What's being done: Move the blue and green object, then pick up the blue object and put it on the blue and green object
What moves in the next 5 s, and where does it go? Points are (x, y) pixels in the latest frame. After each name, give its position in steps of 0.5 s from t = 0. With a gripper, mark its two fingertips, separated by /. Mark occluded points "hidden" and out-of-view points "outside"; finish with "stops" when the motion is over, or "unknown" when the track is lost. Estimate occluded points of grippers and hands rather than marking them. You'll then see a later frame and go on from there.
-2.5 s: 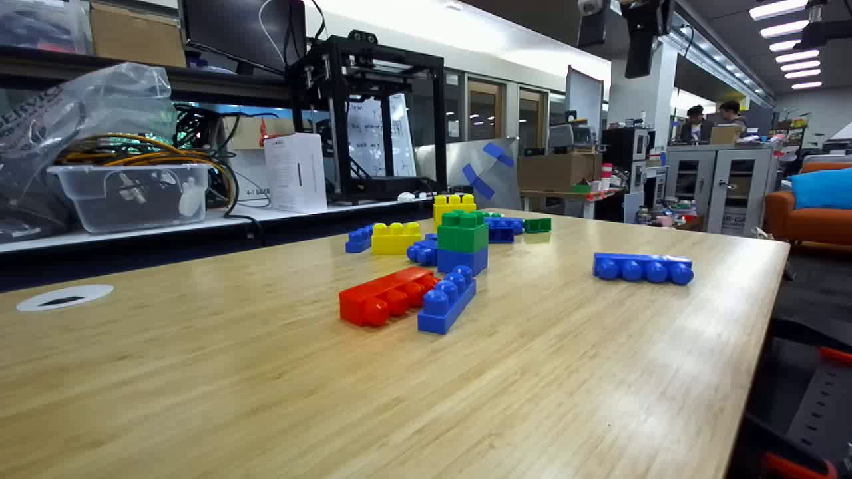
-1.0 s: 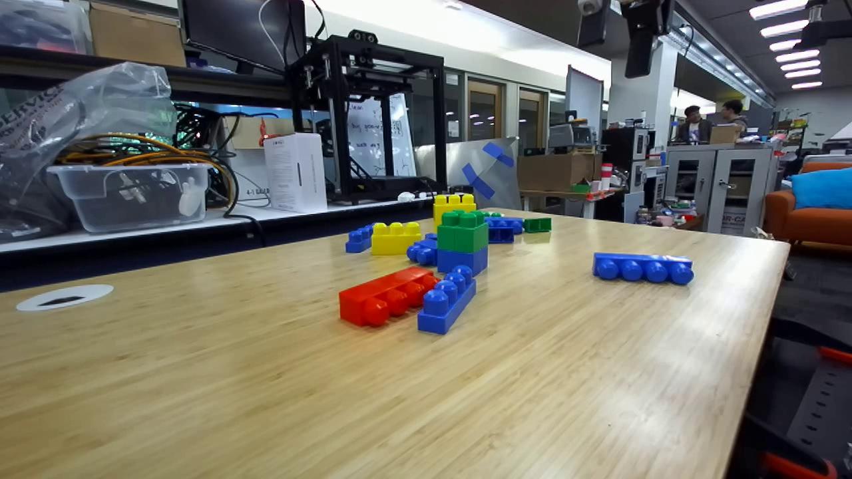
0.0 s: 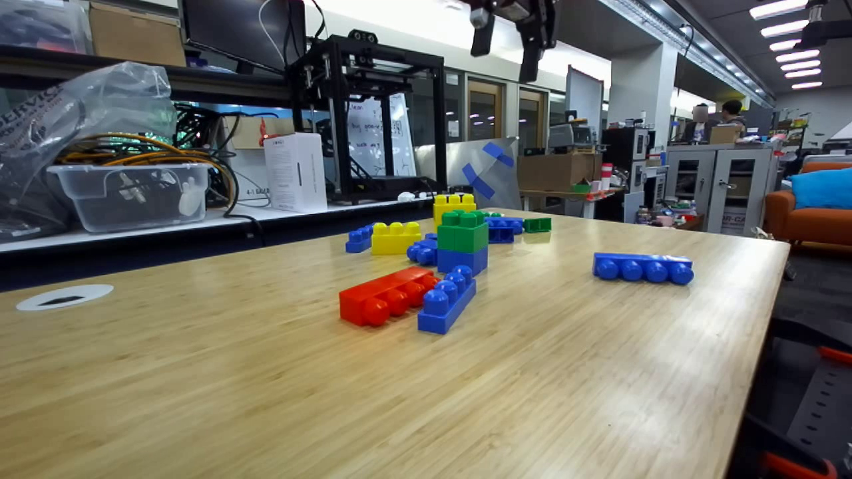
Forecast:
gripper: (523, 81)/(481, 57) (470, 111)/(436, 100) (437, 133)/(424, 130) (423, 151)/(423, 151) (432, 179)/(432, 179) (433, 187)/(433, 187) (433, 186)/(433, 186) (430, 186)/(430, 186) (421, 198)/(421, 198) (423, 222)/(423, 222) (426, 232)/(426, 232)

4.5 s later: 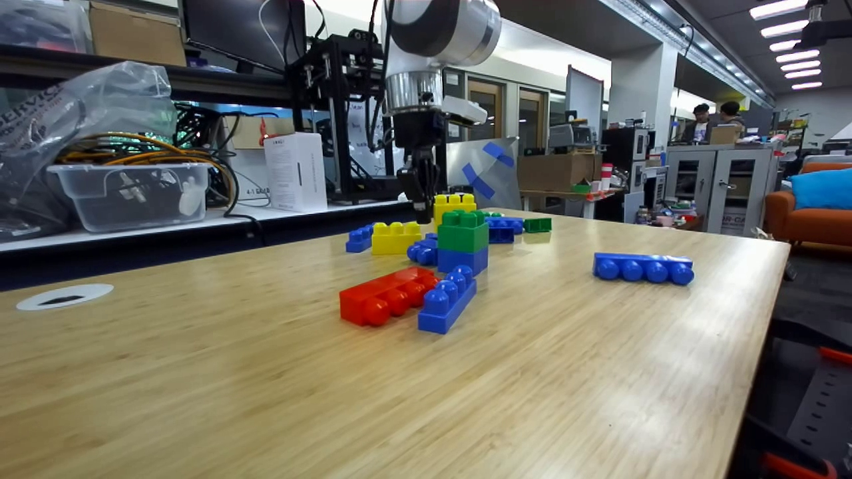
green and blue block stack: (462, 245) (462, 245) (462, 245) (467, 245) (479, 246) (499, 248) (519, 249) (541, 251) (561, 251) (573, 251) (578, 251)
gripper: (423, 223)/(423, 223) (427, 232)/(427, 233) (437, 242)/(437, 242) (441, 247)/(441, 247) (454, 247)/(454, 248) (474, 247)/(474, 247) (491, 256)/(491, 256) (510, 270)/(510, 270) (528, 267)/(528, 267) (544, 258)/(544, 259) (529, 240)/(529, 241)

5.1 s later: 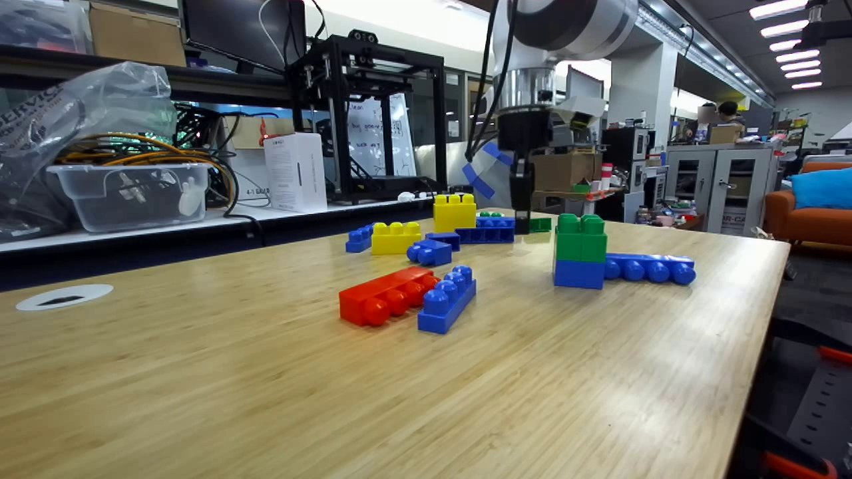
gripper: (522, 233)/(522, 234) (461, 172)/(457, 177) (431, 159)/(433, 162) (420, 181)/(434, 180) (415, 204)/(436, 201) (410, 210)/(433, 206) (409, 210)/(436, 204) (421, 218)/(451, 211) (422, 217)/(451, 211) (420, 218)/(449, 212) (419, 225)/(450, 220)

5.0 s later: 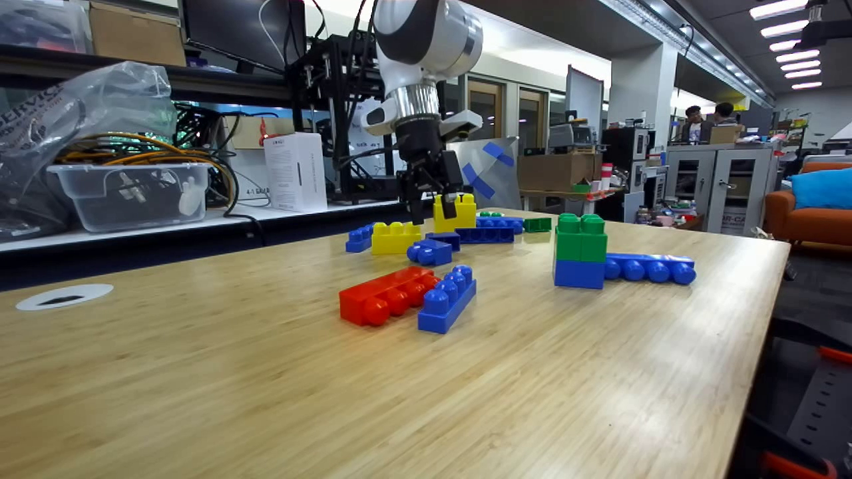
small blue square block: (430, 253) (430, 253) (430, 253) (430, 253) (430, 253) (431, 253) (432, 253) (434, 253) (438, 242) (443, 228) (447, 214)
gripper: (419, 225)/(450, 220) (418, 233)/(449, 229) (414, 240)/(448, 238) (415, 243)/(449, 243) (414, 244)/(448, 245) (412, 248)/(447, 250) (418, 252)/(451, 254) (422, 253)/(446, 255) (423, 232)/(447, 234) (427, 215)/(453, 219) (433, 215)/(462, 220)

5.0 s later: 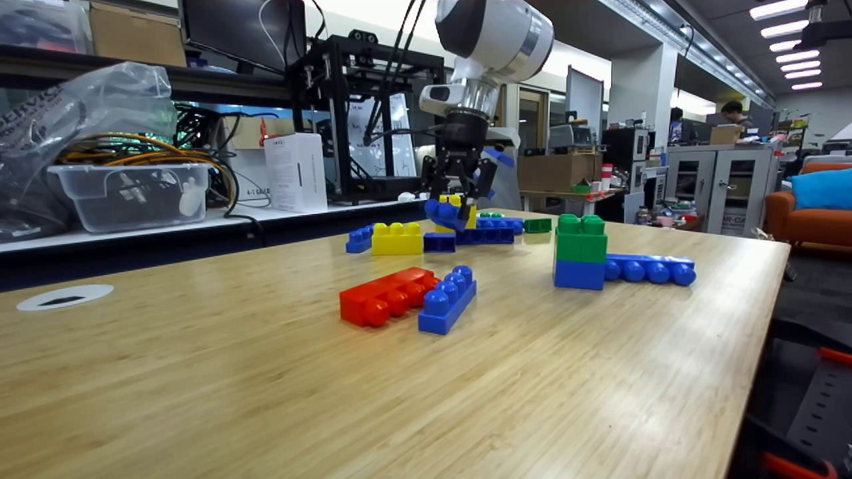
small blue square block: (447, 214) (460, 214) (476, 225) (475, 237) (471, 247) stops
gripper: (433, 215)/(462, 220) (444, 214)/(476, 219) (461, 227)/(495, 231) (459, 245)/(492, 248) (453, 254)/(485, 258) (456, 253)/(488, 258) (458, 253)/(489, 257) (457, 253)/(488, 257) (453, 249)/(494, 254) (451, 238)/(491, 245) (429, 185)/(470, 191)

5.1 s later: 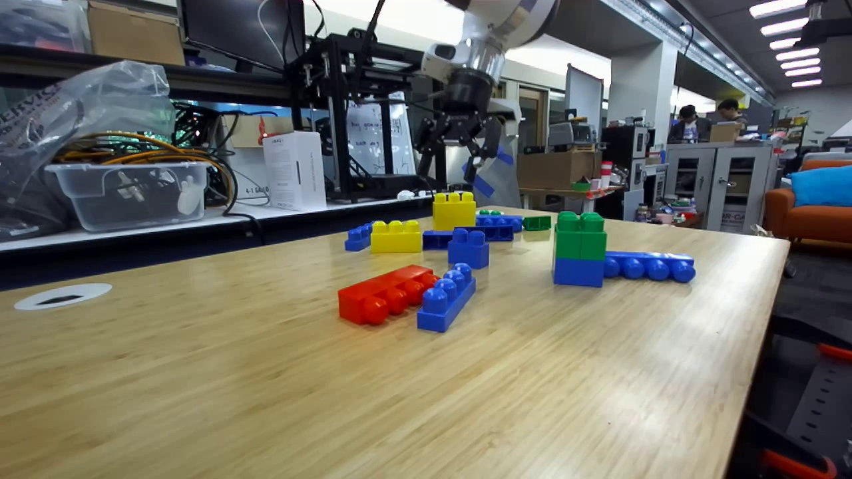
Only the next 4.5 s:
small blue square block: (469, 251) (469, 251) (469, 251) (469, 251) (470, 251) (470, 251) (470, 251) (470, 251) (470, 251) (468, 230)
gripper: (425, 180)/(468, 185) (434, 202)/(479, 204) (439, 219)/(482, 220) (434, 231)/(476, 231) (438, 234)/(481, 232) (446, 234)/(490, 230) (451, 241)/(496, 236) (451, 247)/(494, 245) (452, 251)/(484, 251) (449, 233)/(480, 233)

